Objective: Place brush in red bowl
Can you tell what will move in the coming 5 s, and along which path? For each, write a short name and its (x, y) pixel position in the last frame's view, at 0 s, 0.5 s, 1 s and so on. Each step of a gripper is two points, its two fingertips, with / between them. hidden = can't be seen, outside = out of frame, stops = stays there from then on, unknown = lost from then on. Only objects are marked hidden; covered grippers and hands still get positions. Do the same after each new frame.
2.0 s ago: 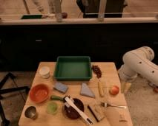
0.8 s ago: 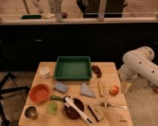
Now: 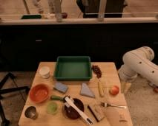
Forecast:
robot's right gripper: (122, 91)/(118, 73) (118, 93)/(116, 75) (104, 96)/(106, 79) (104, 96)/(106, 79) (98, 98)/(101, 80) (85, 103)/(88, 84) (84, 105)/(86, 87) (83, 105)/(85, 87) (76, 112)/(80, 93) (74, 114)/(77, 96) (73, 113)/(76, 99)

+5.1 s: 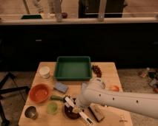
white dish brush: (78, 110) (78, 110) (78, 110) (79, 110) (78, 107) (73, 103) (69, 99) (66, 98) (66, 97) (61, 95) (51, 91)
robot's right gripper: (73, 113)/(75, 99) (72, 114)/(75, 101) (73, 114)/(75, 101) (73, 112)/(75, 104) (75, 108)/(75, 107) (74, 105)/(74, 104) (68, 101)/(68, 99) (64, 99)/(64, 98) (64, 100)/(64, 98) (58, 97)/(58, 96) (48, 93)/(48, 92)

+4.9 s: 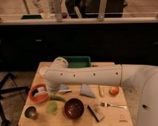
white dish brush: (51, 92) (48, 90) (46, 89) (43, 88) (43, 88) (41, 88) (37, 88) stops
robot's right gripper: (49, 94)/(49, 93) (46, 92)/(46, 90) (42, 91)/(42, 90) (40, 91)/(40, 89) (40, 91)/(40, 89) (38, 91)/(38, 89) (35, 90)/(35, 89) (35, 90)/(35, 89) (36, 91)/(36, 90) (35, 92)/(36, 89) (35, 97)/(36, 84)

